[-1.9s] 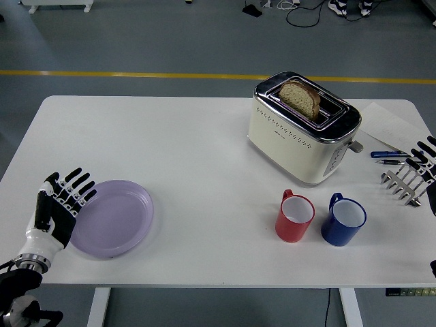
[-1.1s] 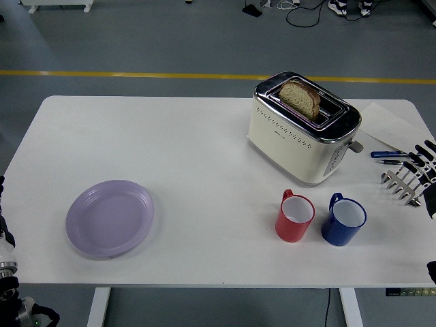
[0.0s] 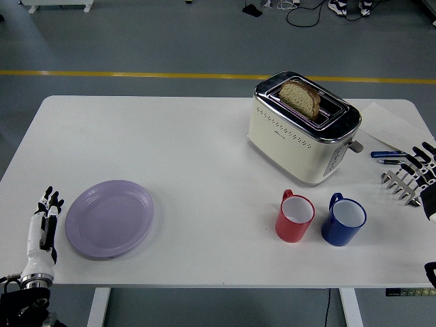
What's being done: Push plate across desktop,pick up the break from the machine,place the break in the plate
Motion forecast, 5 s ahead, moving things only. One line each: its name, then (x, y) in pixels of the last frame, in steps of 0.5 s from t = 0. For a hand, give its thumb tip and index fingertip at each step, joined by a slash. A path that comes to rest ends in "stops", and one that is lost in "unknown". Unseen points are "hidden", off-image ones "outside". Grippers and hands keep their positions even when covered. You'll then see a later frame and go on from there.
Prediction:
purple plate: (110, 219) (112, 219) (128, 223) (141, 224) (150, 226) (156, 228) (163, 231) (166, 233) (172, 235) (181, 236) (190, 238)
left robot hand: (42, 203)/(51, 187) (54, 205)/(64, 189) (72, 204)/(84, 189) (84, 200)/(96, 185) (92, 198)/(105, 182) (96, 199)/(110, 184) (100, 199)/(114, 183) (106, 200)/(120, 186) (116, 199)/(130, 186) (128, 195)/(143, 183) (138, 193)/(153, 182)
right robot hand: (435, 152)/(423, 143) (430, 154)/(417, 147) (427, 156)/(414, 149) (428, 154)/(415, 147) (428, 153)/(415, 145) (428, 152)/(415, 145) (427, 151)/(414, 145) (425, 153)/(412, 146) stops

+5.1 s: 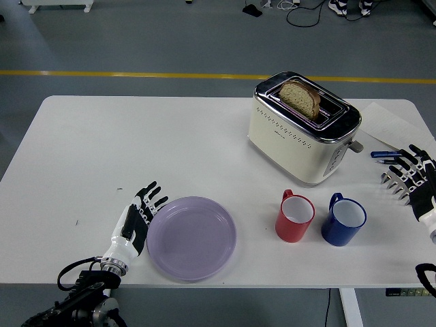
purple plate: (191, 238) (198, 238) (202, 238) (207, 240) (211, 240) stops
left robot hand: (140, 193)/(155, 183) (149, 188)/(163, 179) (155, 187)/(169, 178) (162, 187)/(176, 178) (166, 183)/(179, 175) (143, 170)/(157, 157) (104, 156)/(121, 143) (57, 148)/(77, 138) (40, 148)/(62, 140) (37, 150)/(59, 141) (30, 148)/(52, 140)
right robot hand: (423, 152)/(410, 145) (423, 152)/(410, 145) (423, 152)/(409, 146) (420, 155)/(407, 149) (417, 156)/(405, 151) (425, 149)/(411, 143) (432, 131)/(422, 120) (429, 105)/(429, 80) (361, 79)/(370, 60) (304, 82)/(314, 55) (284, 91)/(295, 61)

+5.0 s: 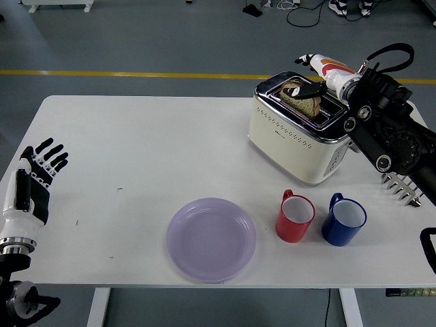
purple plate: (211, 240) (211, 240) (211, 240) (211, 240) (211, 240) (211, 240) (211, 240) (211, 240) (211, 240) (213, 240) (220, 240)
slice of bread: (299, 108) (299, 108) (300, 106) (299, 106) (299, 95) (313, 40) (274, 67) (219, 174) (202, 221) (212, 224) (221, 222)
left robot hand: (30, 148)/(52, 140) (28, 143)/(52, 135) (30, 142)/(54, 134) (31, 144)/(55, 136) (31, 146)/(55, 140) (31, 151)/(55, 144) (25, 151)/(50, 143) (25, 153)/(49, 145) (26, 156)/(50, 149) stops
right robot hand: (284, 91)/(295, 61) (283, 100)/(297, 72) (299, 98)/(310, 80) (298, 99)/(307, 81) (294, 82)/(299, 65) (312, 25)/(319, 9) (283, 46)/(295, 27) (227, 151)/(236, 134) (204, 202)/(211, 184) (211, 205)/(216, 188) (219, 204)/(219, 181)

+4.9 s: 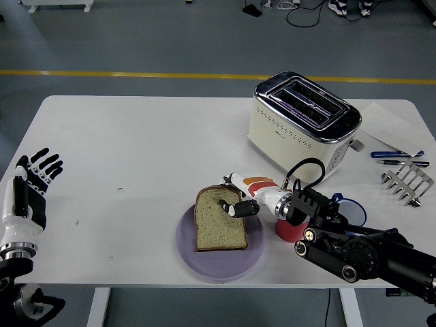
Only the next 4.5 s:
slice of bread: (220, 219) (222, 231) stops
left robot hand: (24, 157)/(48, 149) (25, 159)/(49, 151) (22, 157)/(46, 149) (19, 156)/(44, 148) (13, 155)/(38, 146) (19, 148)/(44, 140) (26, 143)/(50, 135) (32, 139)/(56, 131) (42, 128)/(68, 123) (48, 129)/(72, 124)
right robot hand: (219, 202)/(222, 183) (216, 200)/(212, 163) (216, 146)/(218, 103) (260, 68)/(261, 34) (386, 77)/(384, 62) (435, 115)/(428, 109) (435, 143)/(432, 136) (435, 145)/(434, 138) (435, 146)/(432, 140) (435, 147)/(430, 142)

